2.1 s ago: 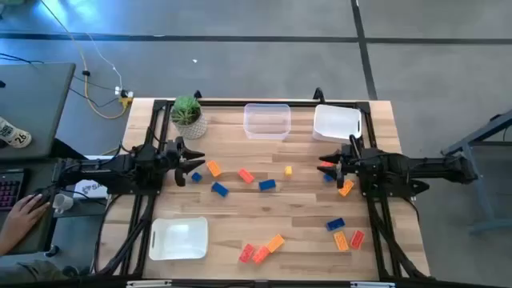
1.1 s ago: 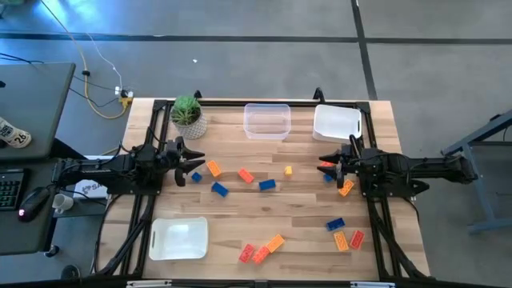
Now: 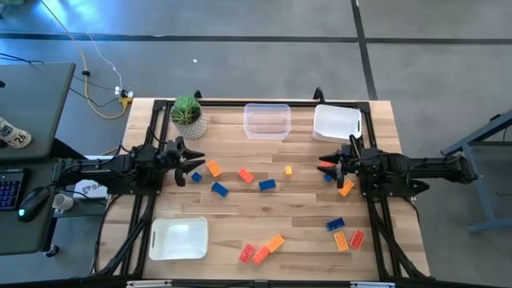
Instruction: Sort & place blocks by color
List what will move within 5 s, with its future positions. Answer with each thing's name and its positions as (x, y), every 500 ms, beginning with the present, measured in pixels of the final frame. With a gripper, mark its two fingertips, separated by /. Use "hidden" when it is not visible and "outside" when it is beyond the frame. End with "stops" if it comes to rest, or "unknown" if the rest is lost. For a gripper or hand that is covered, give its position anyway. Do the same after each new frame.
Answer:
robot's left gripper: (205, 156)/(205, 161) (205, 156)/(205, 161) (205, 156)/(205, 161) (205, 156)/(205, 161) (205, 156)/(205, 161) (205, 156)/(205, 161) (205, 154)/(206, 162) (202, 148)/(203, 159) (216, 153)/(215, 164) (223, 171)/(218, 181) (226, 185)/(219, 194)

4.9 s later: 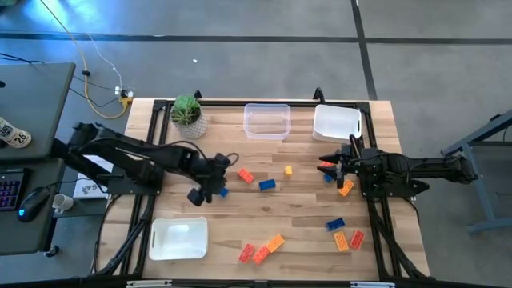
blue block: (220, 190) hidden hidden hidden hidden hidden hidden hidden hidden hidden (181, 242)
robot's left gripper: (226, 183)/(219, 192) (225, 187)/(218, 196) (223, 188)/(217, 196) (221, 187)/(215, 196) (217, 190)/(215, 195) (215, 188)/(215, 194) (193, 204)/(193, 210) (176, 226)/(176, 235) (176, 232)/(176, 243) (181, 227)/(182, 239) (190, 198)/(191, 209)
robot's right gripper: (317, 167)/(318, 159) (317, 167)/(318, 159) (317, 167)/(318, 159) (317, 167)/(318, 159) (317, 167)/(318, 159) (317, 167)/(318, 159) (317, 167)/(318, 159) (317, 165)/(318, 160) (316, 164)/(318, 159) (319, 156)/(320, 150) (309, 149)/(314, 143)

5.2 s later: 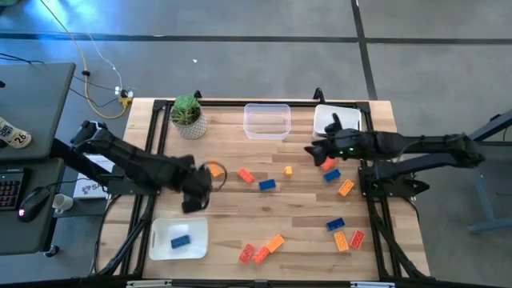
small yellow block: (288, 170) (288, 170) (288, 170) hidden hidden hidden hidden hidden hidden hidden (326, 129)
robot's left gripper: (197, 179)/(199, 190) (198, 145)/(202, 154) (197, 137)/(202, 146) (203, 136)/(208, 144) (207, 136)/(212, 144) (214, 138)/(217, 147) (227, 132)/(231, 142) (244, 134)/(247, 144) (250, 147)/(253, 156) (249, 161)/(248, 170) (248, 170)/(243, 179)
robot's right gripper: (303, 148)/(309, 144) (286, 159)/(295, 157) (284, 168)/(294, 166) (285, 171)/(294, 169) (287, 171)/(290, 171) (287, 163)/(290, 163) (302, 138)/(306, 137) (331, 121)/(335, 120) (334, 121)/(337, 121) (332, 126)/(336, 125) (328, 127)/(337, 126)

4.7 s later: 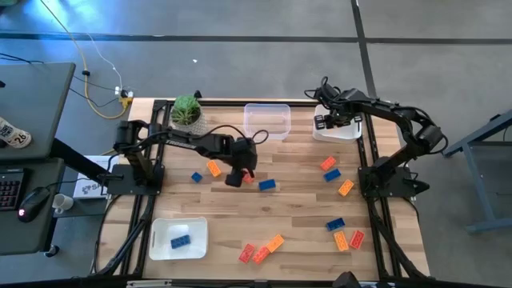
red block: (246, 175) hidden hidden hidden (251, 157) (258, 139) (259, 123) (258, 124) (257, 131) stops
robot's left gripper: (249, 164)/(246, 173) (248, 171)/(242, 178) (247, 173)/(241, 181) (245, 173)/(241, 178) (246, 162)/(244, 167) (257, 138)/(258, 143) (256, 119)/(258, 125) (255, 117)/(259, 125) (250, 118)/(253, 127) (239, 111)/(241, 122) (219, 106)/(221, 117)
robot's right gripper: (330, 126)/(337, 125) (326, 128)/(335, 127) (324, 130)/(333, 129) (323, 130)/(332, 129) (314, 120)/(323, 117) (306, 122)/(314, 118) (302, 124)/(310, 120) (296, 135)/(303, 130) (285, 151)/(291, 144) (277, 167)/(280, 158) (265, 181)/(266, 170)

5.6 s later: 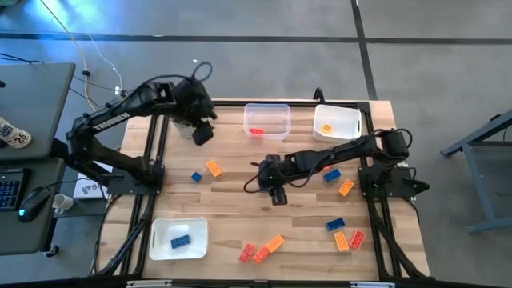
robot's left gripper: (208, 119)/(213, 129) (206, 135)/(211, 144) (206, 138)/(211, 148) (206, 139)/(211, 148) (215, 142)/(220, 151) (222, 141)/(228, 147) (232, 140)/(237, 146) (236, 138)/(239, 142) (234, 142)/(235, 145) (216, 176)/(217, 179) (190, 207)/(191, 210)
robot's right gripper: (266, 191)/(264, 180) (269, 189)/(267, 179) (273, 190)/(271, 180) (271, 188)/(270, 182) (263, 178)/(263, 173) (252, 158)/(252, 151) (246, 145)/(246, 139) (244, 144)/(245, 137) (250, 151)/(251, 138) (266, 149)/(268, 136) (268, 140)/(271, 127)

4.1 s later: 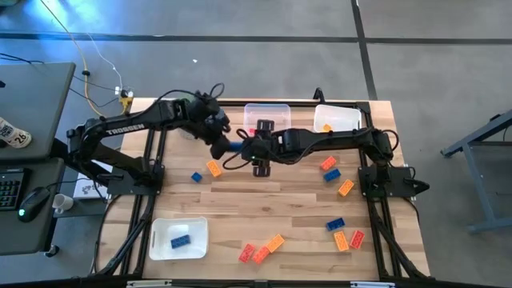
blue block: (235, 146) hidden hidden hidden hidden (197, 233) stops
robot's left gripper: (232, 147)/(233, 150) (212, 184)/(213, 187) (186, 211)/(187, 215) (184, 228)/(186, 232) (181, 225)/(185, 232) (184, 220)/(188, 227) (202, 181)/(206, 187) (205, 167)/(208, 174) stops
robot's right gripper: (254, 152)/(255, 139) (266, 147)/(268, 134) (269, 138)/(271, 125) (271, 133)/(274, 121) (281, 144)/(283, 131) (292, 150)/(294, 138) (307, 156)/(311, 145) (325, 164)/(327, 152) (330, 166)/(327, 155) (331, 169)/(327, 158) (332, 171)/(329, 163)

